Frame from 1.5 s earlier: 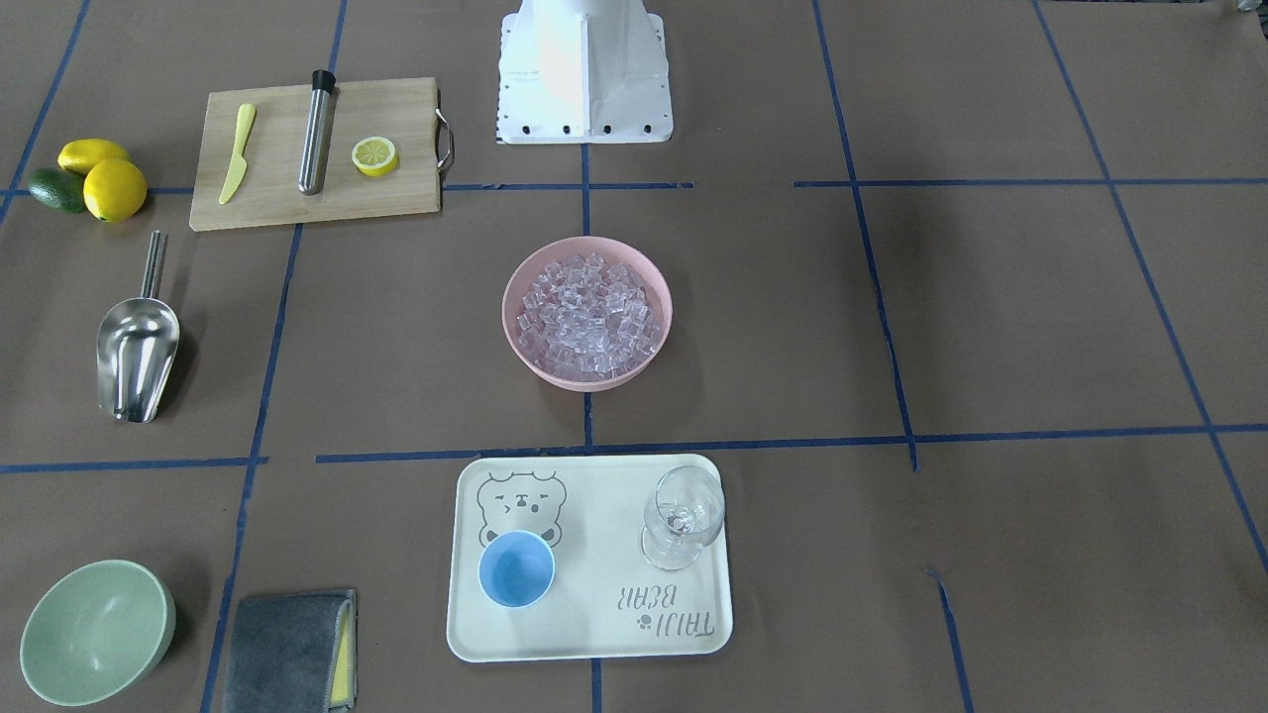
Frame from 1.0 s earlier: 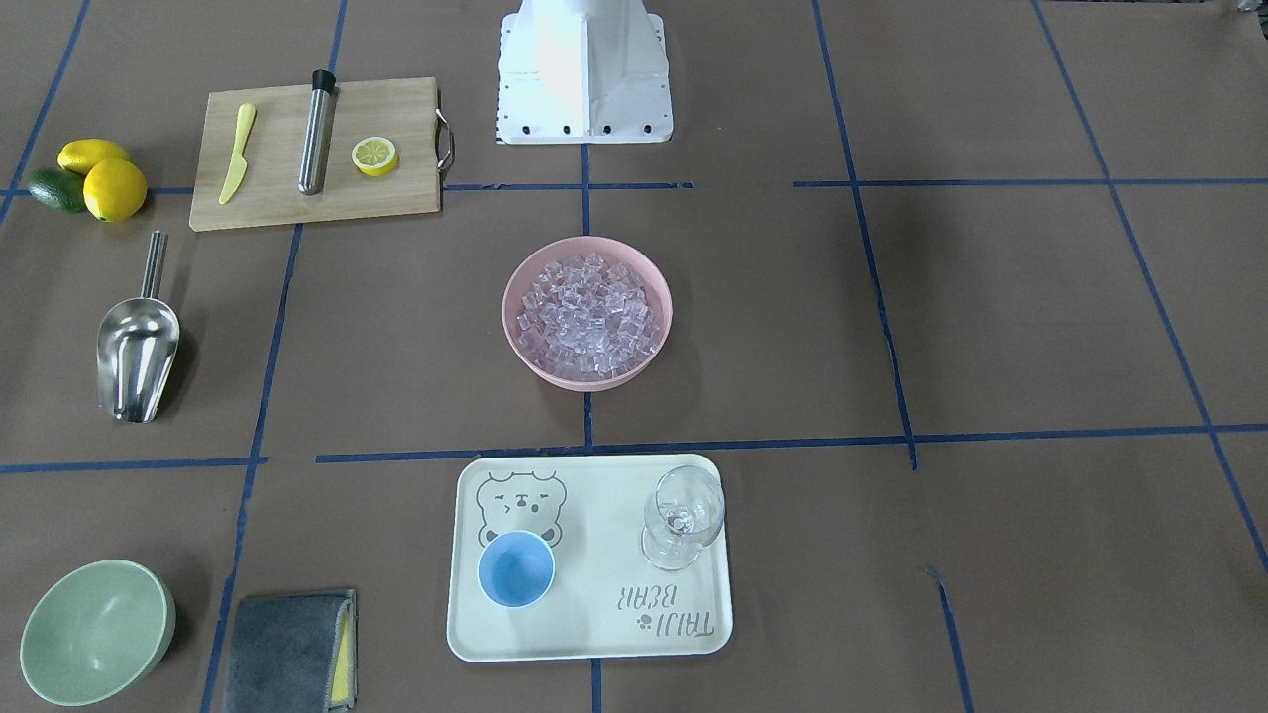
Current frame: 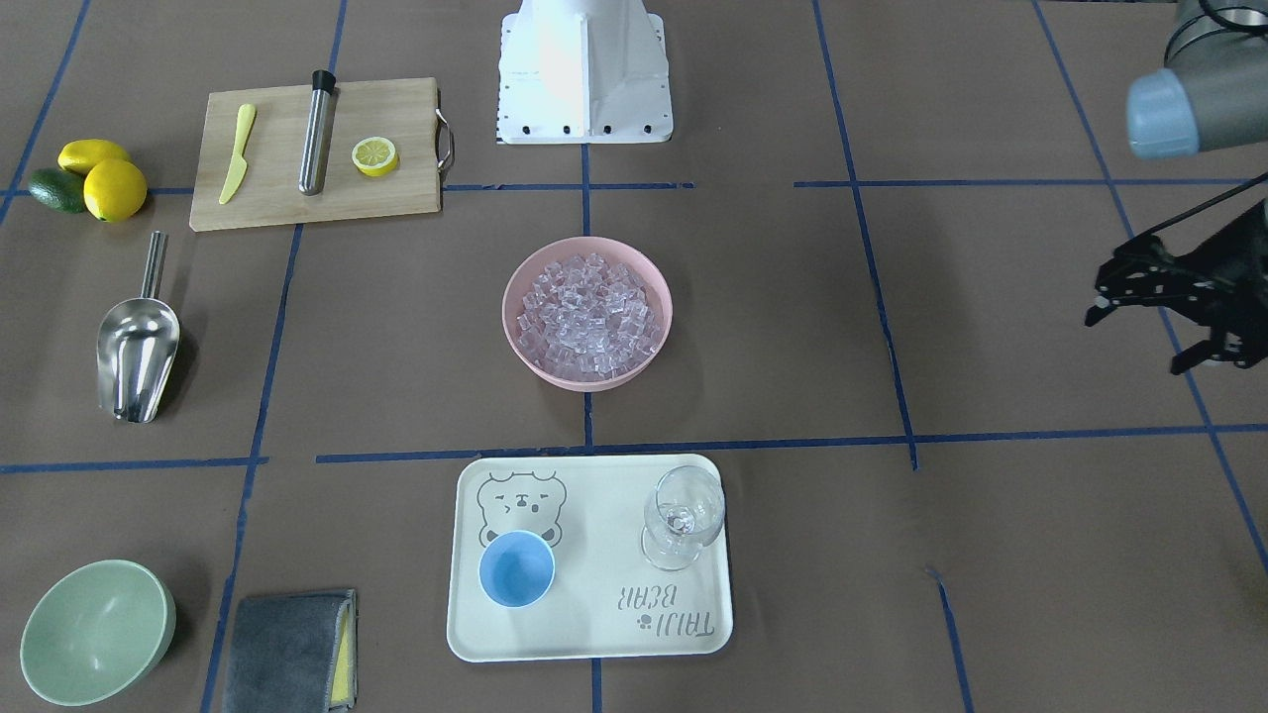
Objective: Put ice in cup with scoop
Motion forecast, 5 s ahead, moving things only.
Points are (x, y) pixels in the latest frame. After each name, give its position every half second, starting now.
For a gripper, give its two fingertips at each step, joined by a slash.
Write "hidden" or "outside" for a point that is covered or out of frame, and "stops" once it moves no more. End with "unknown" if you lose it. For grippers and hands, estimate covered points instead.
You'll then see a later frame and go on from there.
metal ice scoop: (139, 341) (139, 341) (139, 341) (139, 341) (139, 341) (139, 341) (139, 341) (138, 340) (132, 337) (83, 326) (44, 319)
robot's left gripper: (1168, 366)/(1088, 322) (929, 373)/(883, 310) (795, 349)/(772, 282) (775, 339)/(755, 271) stops
robot's right gripper: outside outside outside (83, 257)/(6, 259) (154, 263)/(82, 264) (188, 273)/(119, 273) (193, 278)/(134, 278) (177, 280)/(157, 280) (177, 277)/(161, 277) (146, 268)/(128, 271) (94, 268)/(73, 274)

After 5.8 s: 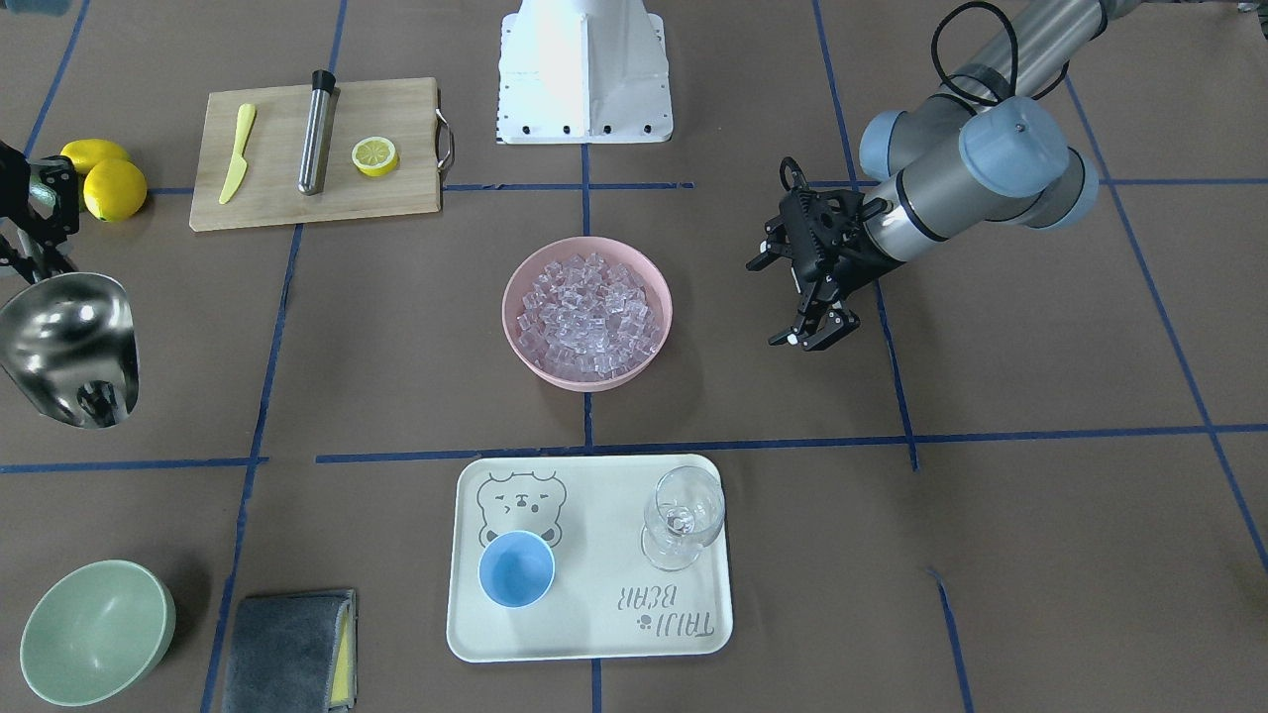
metal ice scoop: (63, 329) (158, 327) (247, 303) (329, 279) (400, 277) (447, 288) (456, 289) (465, 290) (477, 290) (495, 286) (504, 291)
robot's left gripper: (772, 342)/(752, 274) (773, 343)/(753, 276) (767, 341)/(748, 274) (737, 337)/(720, 274) (721, 336)/(705, 275) (715, 339)/(701, 278) (704, 342)/(691, 280) stops
robot's right gripper: (76, 279)/(52, 290) (107, 288)/(87, 301) (146, 282)/(135, 298) (242, 260)/(237, 276) (325, 268)/(323, 284) (375, 273)/(374, 290) (395, 264)/(394, 281) (405, 266)/(405, 283) (410, 262)/(411, 279) (430, 261)/(432, 277) (440, 276)/(442, 291)

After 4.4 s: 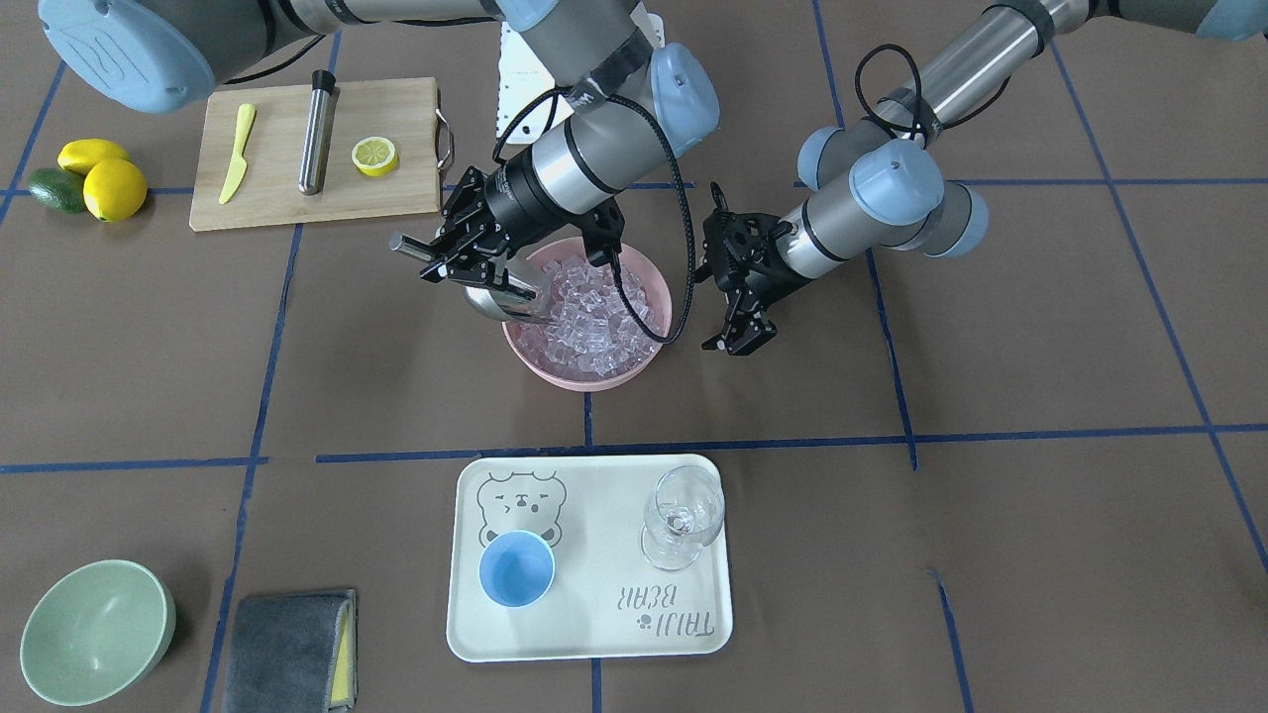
metal ice scoop: (493, 285) (503, 290) (512, 295) (519, 299) (517, 300) (513, 303) (508, 307) (502, 310) (496, 306) (483, 303) (460, 309)
pink bowl of ice: (586, 313) (584, 316) (581, 319) (577, 320) (571, 318) (565, 316) (560, 315) (558, 318) (571, 320) (586, 321) (586, 321)
portion of clear ice cubes: (565, 313) (568, 311) (572, 310) (574, 308) (571, 306) (566, 306) (557, 307) (541, 307) (529, 302) (515, 299) (491, 304)
robot's left gripper: (706, 348)/(693, 287) (706, 348)/(693, 288) (705, 348)/(692, 287) (704, 349)/(691, 288) (704, 349)/(691, 288) (703, 349)/(690, 288) (703, 349)/(690, 288) (703, 350)/(690, 288) (702, 350)/(689, 289) (713, 357)/(698, 295) (761, 371)/(740, 308)
robot's right gripper: (427, 260)/(428, 277) (440, 272)/(441, 288) (443, 287)/(445, 303) (452, 296)/(454, 311) (439, 298)/(441, 313) (443, 311)/(445, 325) (438, 324)/(441, 337) (434, 334)/(436, 347) (418, 329)/(419, 343) (415, 319)/(415, 334) (381, 325)/(379, 342)

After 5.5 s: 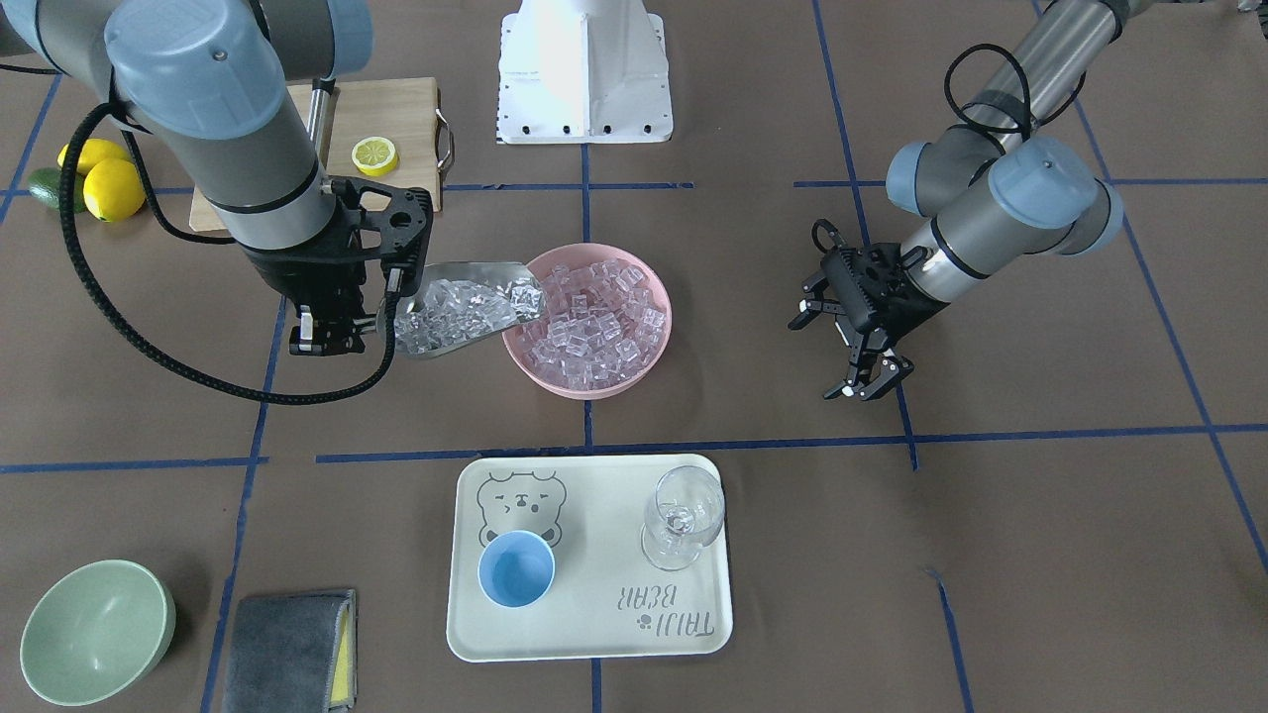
metal ice scoop: (436, 315) (417, 350) (398, 385) (388, 441) (389, 494) (390, 514) (387, 519) (380, 508) (373, 498) (365, 495) (358, 491)
portion of clear ice cubes: (466, 309) (444, 350) (423, 390) (414, 451) (416, 506) (415, 529) (411, 536) (405, 525) (400, 517) (405, 519) (446, 533)
robot's left gripper: (824, 396)/(793, 333) (873, 417)/(833, 355) (1021, 445)/(955, 388) (1226, 437)/(1133, 393) outside/(1200, 378) stops
robot's right gripper: (362, 330)/(358, 348) (352, 337)/(346, 355) (334, 364)/(325, 381) (332, 402)/(319, 418) (326, 460)/(311, 475) (320, 472)/(304, 488) (315, 441)/(302, 458) (306, 434)/(294, 451) (283, 440)/(271, 458) (274, 439)/(262, 458) (269, 431)/(257, 451)

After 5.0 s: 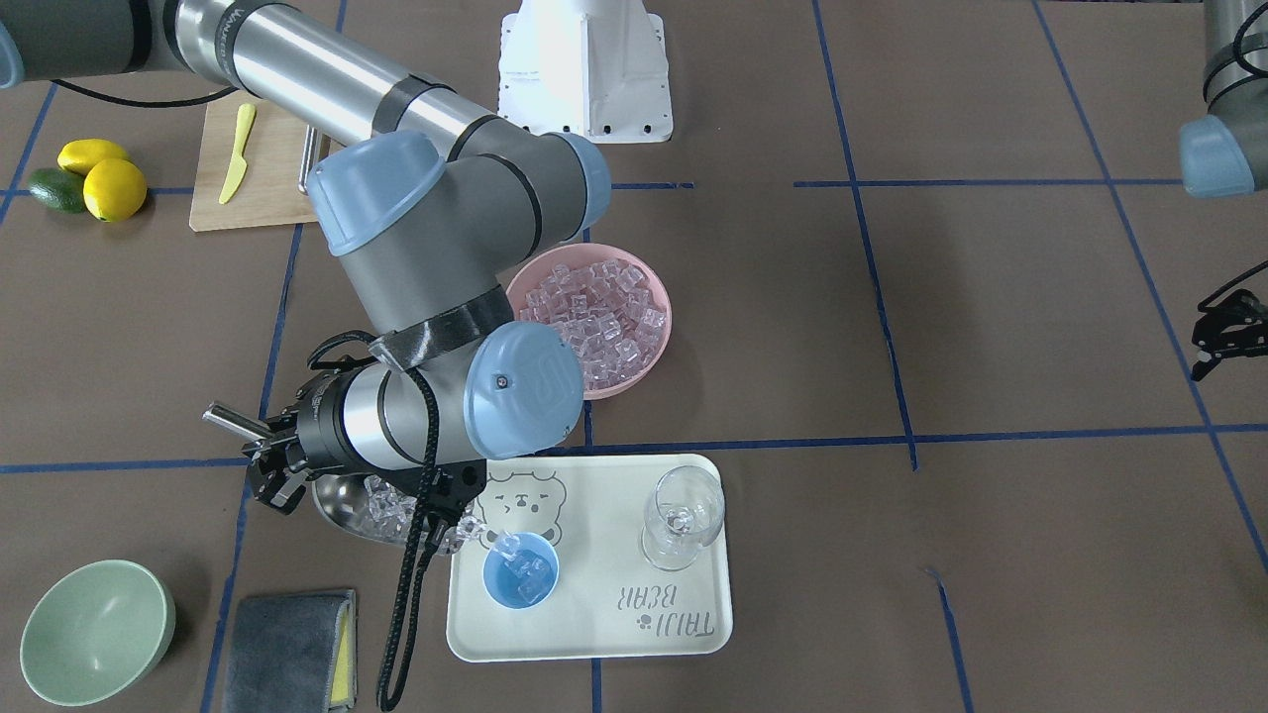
metal ice scoop: (359, 491) (355, 489) (351, 489) (338, 493) (225, 489) (151, 449) (137, 387) (128, 330) (158, 323) (167, 328) (174, 333)
portion of clear ice cubes: (442, 531) (514, 563) (523, 571) stops
robot's right gripper: (270, 432)/(257, 451) (262, 429)/(250, 449) (259, 429)/(247, 449) (259, 423)/(244, 441) (165, 411)/(143, 426) (93, 354)/(71, 363) (140, 278)/(119, 280) (168, 265)/(150, 265) (200, 263)/(183, 263) (209, 265)/(193, 265) (217, 265)/(190, 264)

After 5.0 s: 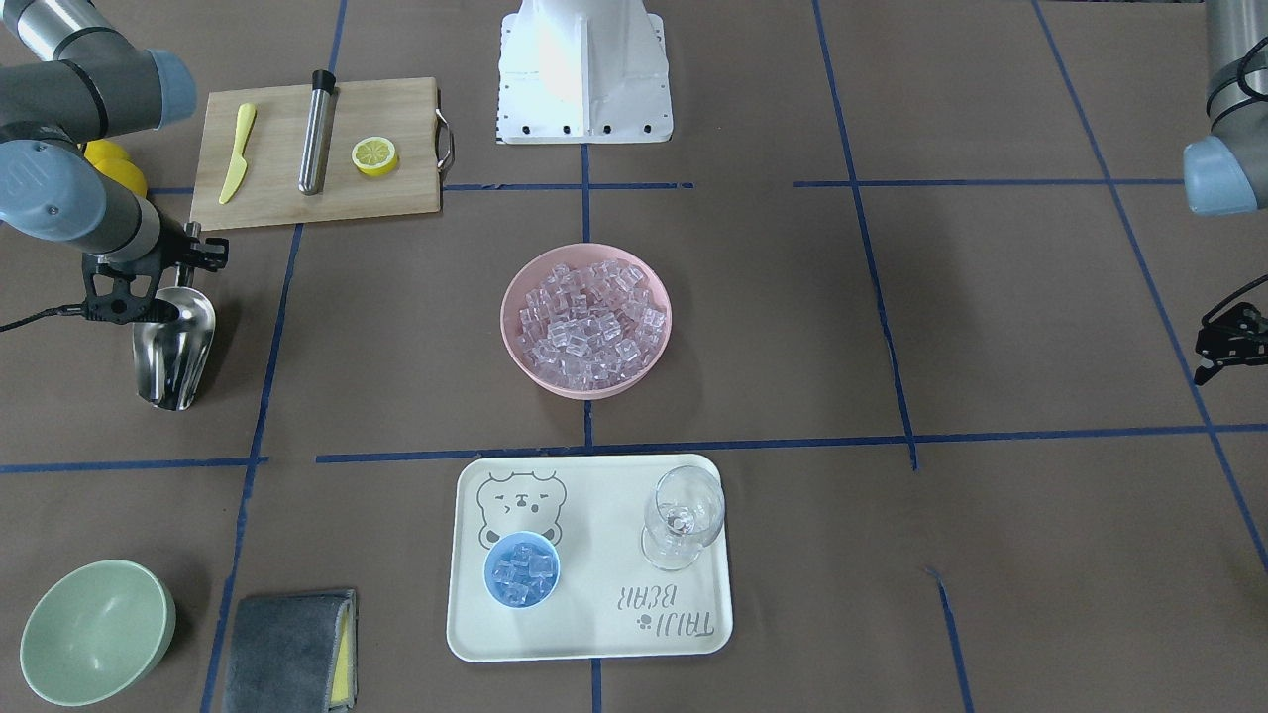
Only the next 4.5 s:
robot's left gripper: outside/(1203, 381) outside/(1203, 381) outside/(1205, 380) outside/(1229, 365) outside outside outside outside stops
robot's right gripper: (215, 265)/(192, 264) (227, 269)/(154, 268) (140, 272)/(56, 275) outside outside outside outside stops

